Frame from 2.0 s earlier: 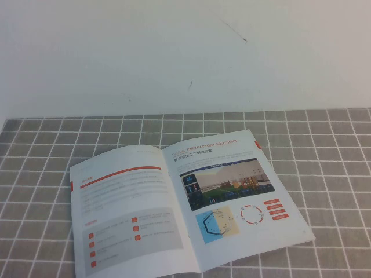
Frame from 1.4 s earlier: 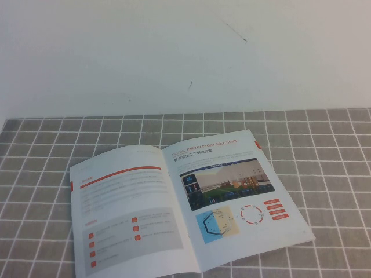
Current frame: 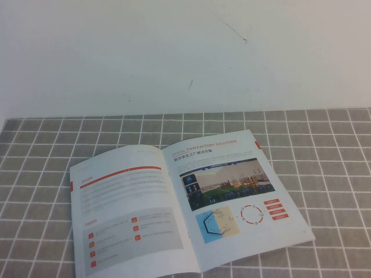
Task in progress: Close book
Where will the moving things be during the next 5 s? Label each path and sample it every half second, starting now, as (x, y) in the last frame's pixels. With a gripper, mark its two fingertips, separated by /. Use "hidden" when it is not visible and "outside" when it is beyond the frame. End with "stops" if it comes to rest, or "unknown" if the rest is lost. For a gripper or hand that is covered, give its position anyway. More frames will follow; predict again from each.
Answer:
white book: (183, 207) (183, 207) (183, 207) (183, 207) (183, 207) (183, 207) (183, 206) (181, 206) (187, 204) (216, 191) (232, 200)
left gripper: outside outside outside (3, 224)/(2, 228) (30, 218)/(30, 224) (77, 208)/(77, 218) (81, 220)/(80, 231) (85, 224)/(85, 234) (107, 215)/(108, 225) (152, 165)/(154, 175) (179, 169)/(177, 180)
right gripper: outside outside outside outside outside (282, 195)/(296, 215) (281, 215)/(291, 230) (280, 215)/(290, 229) (276, 223)/(289, 235) (275, 224)/(289, 235) (310, 195)/(318, 207)

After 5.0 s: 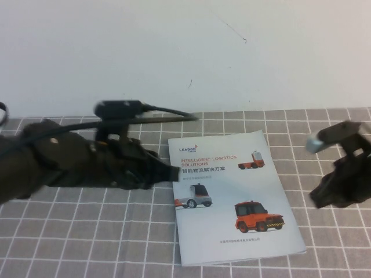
left gripper: (179, 169)/(177, 180) (49, 153)/(48, 167) outside outside outside outside outside outside outside outside outside

